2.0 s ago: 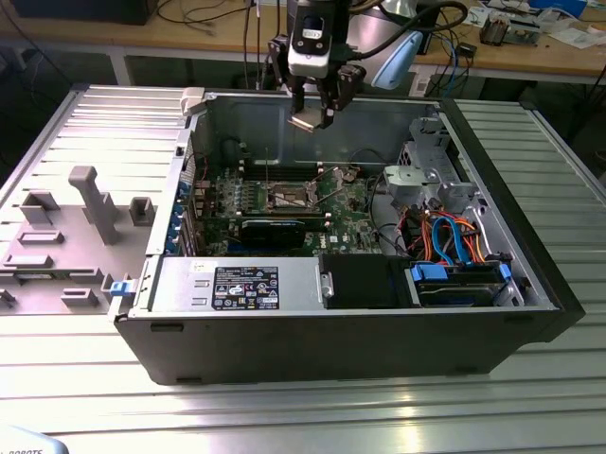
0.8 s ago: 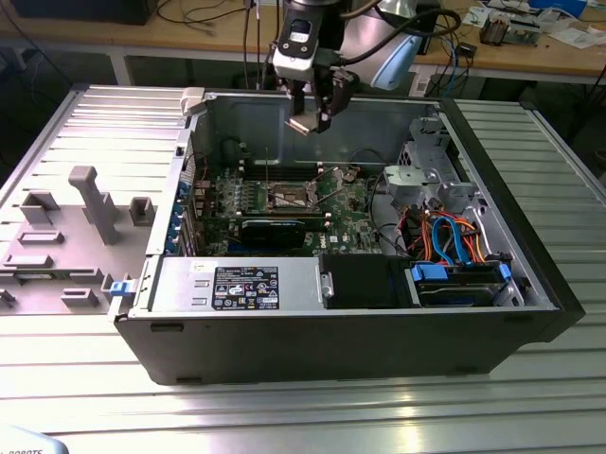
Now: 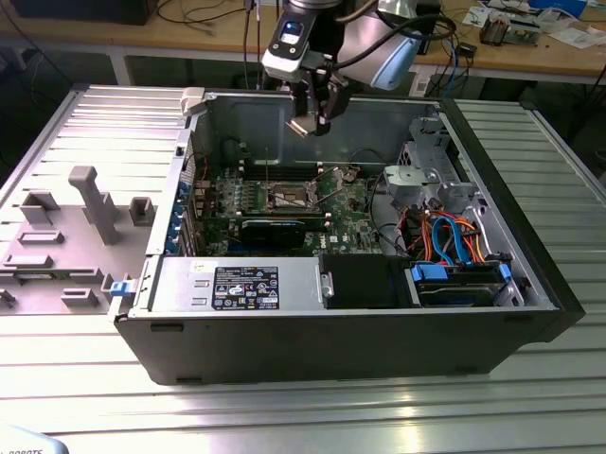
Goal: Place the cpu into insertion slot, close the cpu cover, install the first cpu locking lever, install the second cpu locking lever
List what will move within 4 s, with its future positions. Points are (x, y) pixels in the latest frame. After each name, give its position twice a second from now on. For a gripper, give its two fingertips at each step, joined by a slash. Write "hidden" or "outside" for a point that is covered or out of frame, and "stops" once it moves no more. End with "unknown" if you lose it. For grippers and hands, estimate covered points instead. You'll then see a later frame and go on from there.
square silver CPU chip: (307, 123) (308, 124) (308, 124) (308, 126) (309, 129) (308, 131) (306, 134) (305, 136) (304, 139)
gripper: (319, 134)/(302, 119) (319, 135)/(302, 119) (319, 135)/(302, 119) (318, 136)/(304, 120) (317, 140)/(306, 123) (315, 143)/(305, 126) (311, 145)/(302, 127) (310, 147)/(302, 129) (309, 152)/(303, 134)

